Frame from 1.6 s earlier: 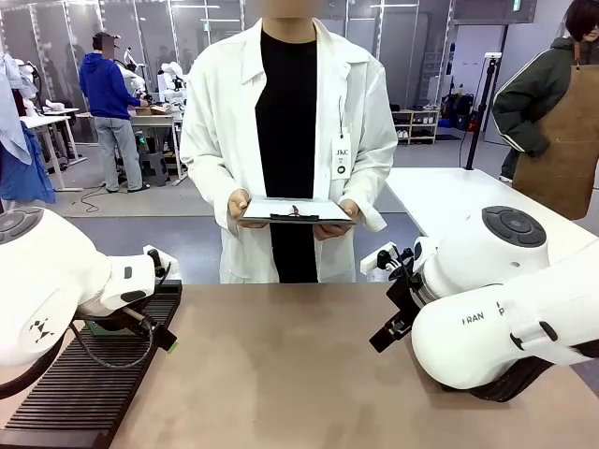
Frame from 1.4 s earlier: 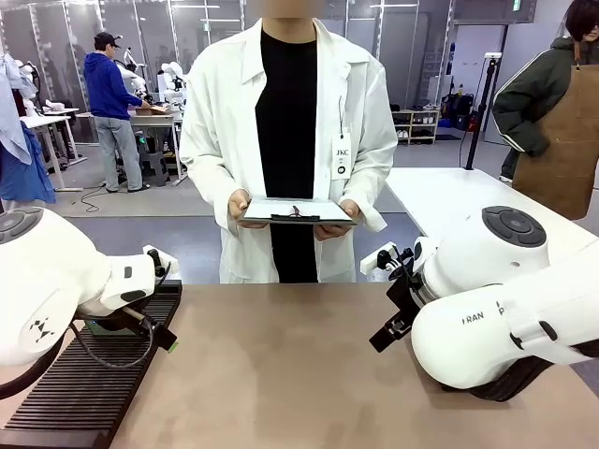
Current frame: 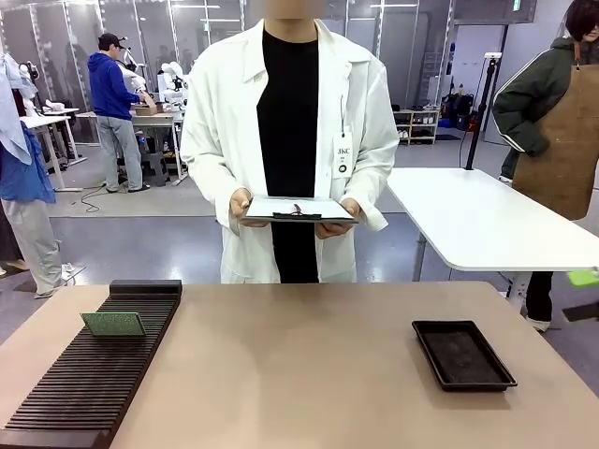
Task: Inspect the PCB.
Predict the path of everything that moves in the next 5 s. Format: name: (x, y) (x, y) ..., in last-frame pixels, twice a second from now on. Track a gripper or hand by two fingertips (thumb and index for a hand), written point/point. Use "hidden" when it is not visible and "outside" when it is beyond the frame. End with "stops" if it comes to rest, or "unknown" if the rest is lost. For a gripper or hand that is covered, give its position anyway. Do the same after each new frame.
robot's left gripper: (5, 268)/(10, 296) outside outside outside outside outside (16, 335)/(31, 296) (34, 334)/(49, 293) (33, 338)/(51, 296) (48, 335)/(66, 295) (66, 341)/(84, 303)
robot's right gripper: (556, 313)/(558, 279) (592, 344)/outside stops

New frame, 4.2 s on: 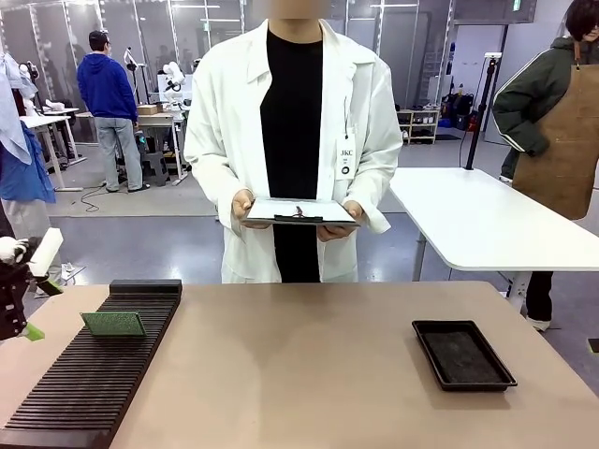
green circuit board: (113, 324) (113, 324) (113, 324) (113, 324) (113, 324) (115, 325) (115, 325) (108, 312) (106, 298) (110, 287) (117, 283)
robot's left gripper: (37, 338)/(56, 296) (57, 338)/(74, 299) (71, 341)/(89, 304) (77, 345)/(96, 310) (89, 336)/(90, 334) (91, 333)/(91, 333) (92, 329)/(93, 328) (87, 323)/(88, 322) (68, 308)/(68, 307) (93, 312)/(93, 311) (104, 308)/(104, 308)

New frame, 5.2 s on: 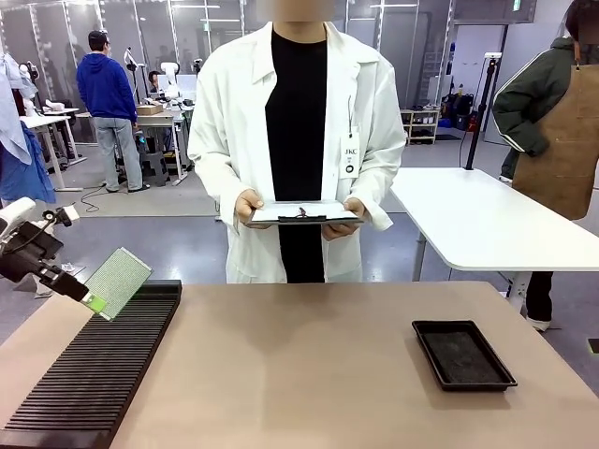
green circuit board: (116, 283) (142, 262) (177, 260) (192, 259) (194, 259) (196, 259) (197, 259) (197, 259) (197, 259) (203, 248) (212, 234)
clipboard with paper: (303, 212) (301, 210) (303, 212) (304, 213) (304, 213) (303, 213) (317, 212) (323, 207) (318, 211) (316, 219) (314, 227)
red pen: (302, 211) (301, 210) (303, 210) (304, 211) (303, 211) (303, 211) (316, 210) (322, 204) (319, 208) (316, 217) (313, 226)
hand on the left: (261, 205)/(271, 224) (263, 206)/(270, 223) (264, 206)/(272, 224) (264, 205)/(271, 224) (263, 203)/(268, 224) (262, 201)/(266, 224) (208, 230)/(229, 239) (189, 246)/(197, 255) (190, 251)/(192, 259) (197, 240)/(198, 250) (206, 226)/(206, 238)
hand on the right: (345, 205)/(330, 225) (331, 200)/(317, 223) (324, 199)/(323, 222) (323, 200)/(327, 222) (325, 200)/(329, 224) (327, 201)/(331, 225) (333, 200)/(334, 225) (335, 196)/(334, 218) (327, 196)/(330, 222) (326, 201)/(329, 226) (327, 208)/(329, 230)
robot's left gripper: (103, 308)/(103, 308) (136, 281)/(137, 282) (186, 267)/(186, 268) (200, 267)/(200, 268) (199, 267)/(199, 268) (199, 267)/(199, 268) (199, 267)/(199, 268) (199, 267)/(199, 268) (199, 267)/(200, 269) (194, 253)/(198, 282) (190, 249)/(196, 284)

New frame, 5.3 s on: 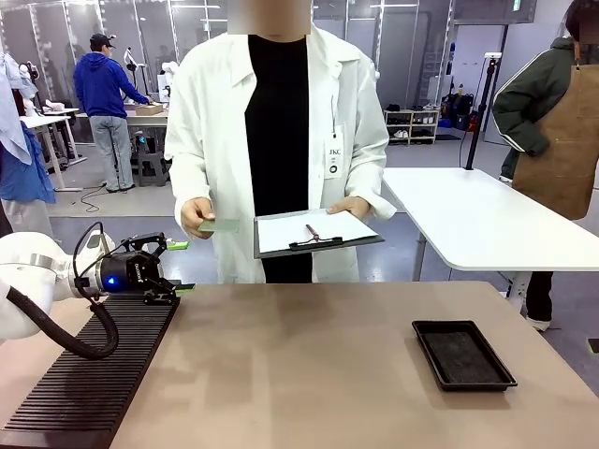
green circuit board: (217, 225) (242, 199) (267, 172) (290, 166) (299, 168) (307, 167) (323, 168) (342, 181) (356, 200) (369, 219) (380, 230)
clipboard with paper: (313, 232) (305, 226) (298, 220) (297, 213) (299, 212) (305, 214) (318, 217) (330, 219) (329, 225) (327, 232) (332, 237)
red pen: (312, 232) (304, 227) (297, 222) (297, 213) (299, 212) (304, 214) (317, 216) (329, 216) (328, 223) (327, 230) (333, 236)
hand on the left: (212, 217)/(211, 231) (232, 198)/(230, 214) (252, 179)/(249, 196) (270, 164)/(265, 181) (279, 164)/(271, 179) (286, 165)/(280, 176) (299, 168)/(302, 174) (318, 180)/(322, 187) (331, 195)/(331, 204) (343, 209)/(340, 221) (353, 220)/(349, 232)
hand on the right: (328, 211)/(329, 232) (325, 208)/(326, 228) (322, 205)/(324, 224) (321, 199)/(325, 219) (324, 198)/(328, 218) (328, 199)/(332, 220) (337, 201)/(340, 224) (345, 203)/(347, 227) (345, 207)/(345, 230) (345, 210)/(343, 232) (350, 216)/(348, 235)
robot's left gripper: (190, 249)/(196, 285) (189, 249)/(195, 286) (189, 249)/(195, 286) (189, 249)/(195, 286) (121, 240)/(129, 282) (4, 282)/(24, 327) outside stops
robot's right gripper: (593, 346)/outside (593, 346)/outside (593, 346)/outside (593, 346)/outside (592, 346)/outside (592, 347)/outside (592, 347)/outside (592, 347)/outside (592, 347)/outside (592, 347)/outside (571, 331)/(597, 286)

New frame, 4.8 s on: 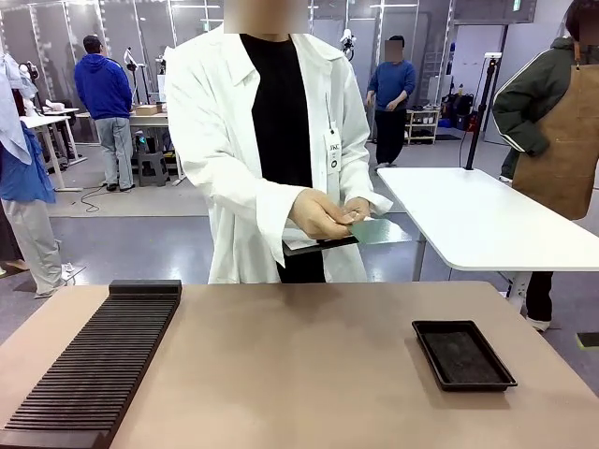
green circuit board: (379, 231) (382, 229) (386, 228) (384, 232) (379, 236) (376, 237) (375, 239) stops
clipboard with paper: (329, 238) (337, 237) (343, 237) (347, 235) (346, 232) (346, 231) (346, 231) (346, 231) (345, 231) (342, 230) (339, 231)
red pen: (329, 236) (338, 236) (344, 236) (348, 235) hidden hidden hidden hidden hidden hidden hidden
hand on the left: (352, 220)/(347, 232) (354, 221)/(352, 232) (357, 222)/(356, 233) (357, 224)/(355, 235) (353, 227)/(353, 239) (351, 228)/(351, 240) (350, 229)/(351, 241) (349, 230)/(352, 242) (349, 231)/(351, 242) (348, 230)/(350, 242) (335, 225)/(340, 241)
hand on the right: (347, 215)/(344, 235) (353, 216)/(354, 236) (358, 218)/(361, 237) (358, 218)/(364, 235) (358, 217)/(363, 233) (357, 216)/(362, 233) (357, 216)/(362, 233) (357, 215)/(361, 233) (355, 215)/(360, 233) (353, 215)/(357, 232) (349, 215)/(354, 233)
robot's right gripper: (586, 343)/outside (531, 303)/(555, 247) (455, 282)/(467, 221) (406, 282)/(410, 222) (382, 282)/(385, 229) (374, 269)/(376, 236) (371, 250)/(371, 246) stops

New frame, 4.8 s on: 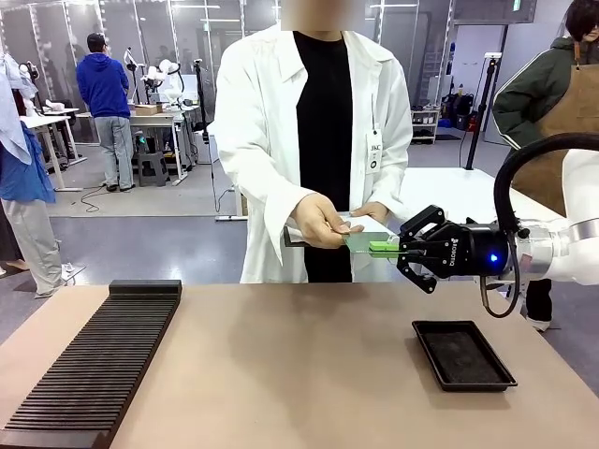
green circuit board: (372, 242) (371, 242) (371, 242) (371, 242) (374, 243) (419, 248) (475, 291) (477, 321) (470, 339) (464, 350) (460, 351)
clipboard with paper: (341, 230) (336, 233) (331, 236) (324, 238) (311, 234) (299, 224) (296, 221) (299, 232) (287, 231) (282, 228) (288, 222)
red pen: hidden hidden (332, 239) (328, 239) (314, 235) (297, 221) (284, 206) (305, 199) (281, 200) (268, 198) (270, 193)
hand on the left: (348, 230)/(349, 242) (315, 217)/(326, 239) (282, 204)/(304, 236) (262, 210)/(279, 231) (282, 216)/(282, 226) (303, 220)/(294, 224) (287, 205)/(283, 210) (309, 199)/(310, 208) (285, 199)/(286, 208) (273, 197)/(272, 206) (275, 193)/(275, 201)
hand on the right: (351, 214)/(356, 232) (347, 216)/(352, 234) (342, 217)/(349, 236) (338, 219)/(343, 237) (331, 217)/(336, 235) (325, 210)/(331, 231) (328, 209)/(331, 223) (322, 214)/(328, 233) (311, 214)/(318, 233) (306, 212)/(314, 232) (311, 208)/(317, 231)
robot's right gripper: (371, 249)/(371, 248) (371, 249)/(371, 248) (371, 249)/(371, 248) (371, 249)/(371, 248) (371, 249)/(371, 248) (422, 262)/(422, 260) (482, 308)/(481, 307) (482, 337)/(482, 336) (472, 364)/(471, 363) (467, 367)/(467, 366) (459, 362)/(456, 359)

